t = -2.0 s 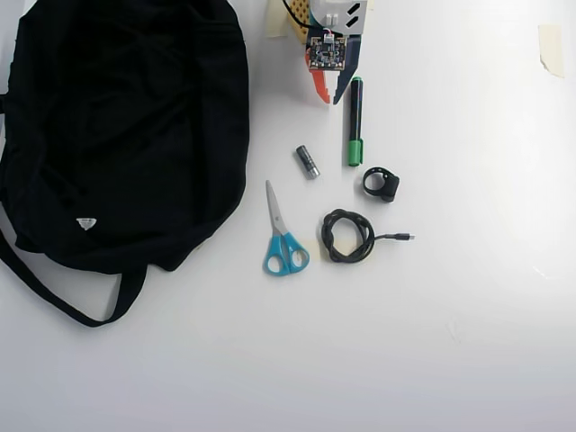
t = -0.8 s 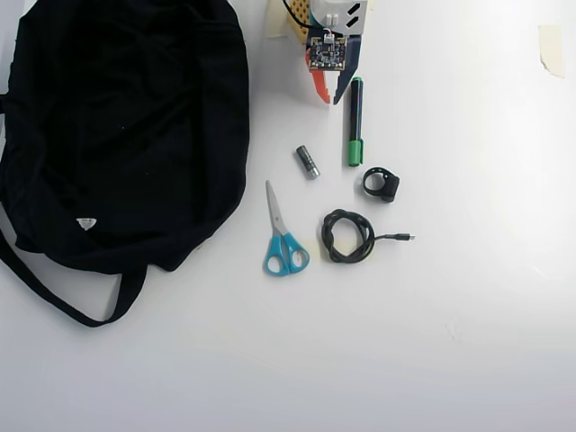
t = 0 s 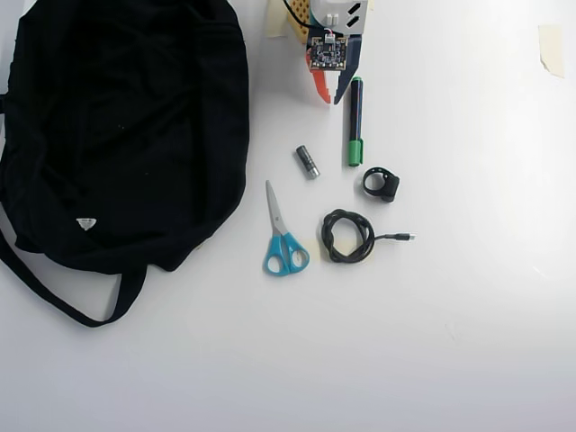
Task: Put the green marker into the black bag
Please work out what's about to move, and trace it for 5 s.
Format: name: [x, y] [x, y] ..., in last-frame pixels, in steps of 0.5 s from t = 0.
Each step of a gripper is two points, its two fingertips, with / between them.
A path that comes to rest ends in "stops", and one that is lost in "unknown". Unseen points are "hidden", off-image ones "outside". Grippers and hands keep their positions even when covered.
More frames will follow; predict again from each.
gripper: [331, 108]/[332, 108] [333, 118]/[333, 118] [343, 149]/[343, 149] [350, 196]/[350, 196] [352, 236]/[352, 236] [358, 254]/[359, 254] [350, 256]/[350, 256] [357, 216]/[357, 216] [373, 154]/[373, 153] [380, 115]/[380, 115] [390, 104]/[390, 104]

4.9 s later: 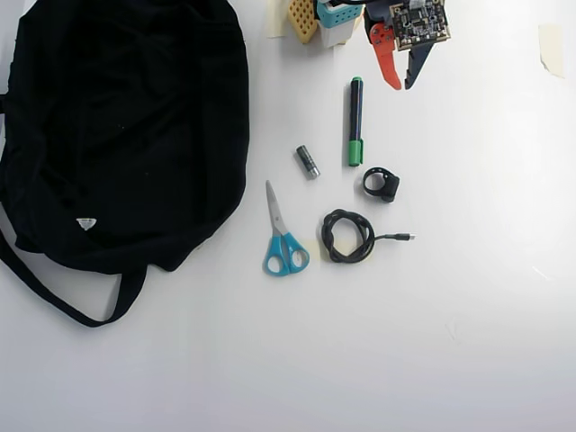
gripper: [394, 107]/[394, 107] [371, 104]/[371, 104] [368, 112]/[377, 105] [367, 112]/[388, 95] [366, 111]/[388, 94] [376, 116]/[395, 97] [378, 119]/[397, 101] [377, 125]/[396, 107] [367, 129]/[387, 113] [364, 129]/[384, 113] [364, 130]/[373, 123]

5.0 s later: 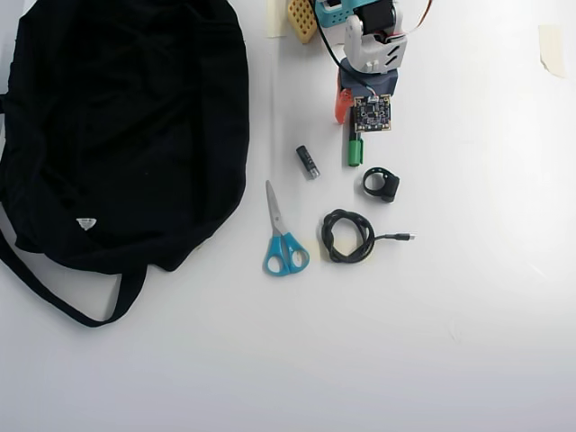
green marker: [356, 121] [361, 122] [366, 122] [385, 115] [382, 106] [341, 117] [288, 121] [186, 78] [124, 68] [139, 88] [139, 88]
small black device with ring strap: [381, 185] [381, 185] [381, 185] [419, 195] stops
gripper: [364, 130]/[373, 123] [364, 130]/[368, 126] [371, 134]/[375, 130] [387, 127]/[391, 123] [383, 119]/[387, 115] [357, 127]/[363, 124] [296, 139]/[302, 138] [209, 110]/[215, 113] [148, 103]/[157, 108] [271, 129]/[282, 130] [334, 99]/[334, 99]

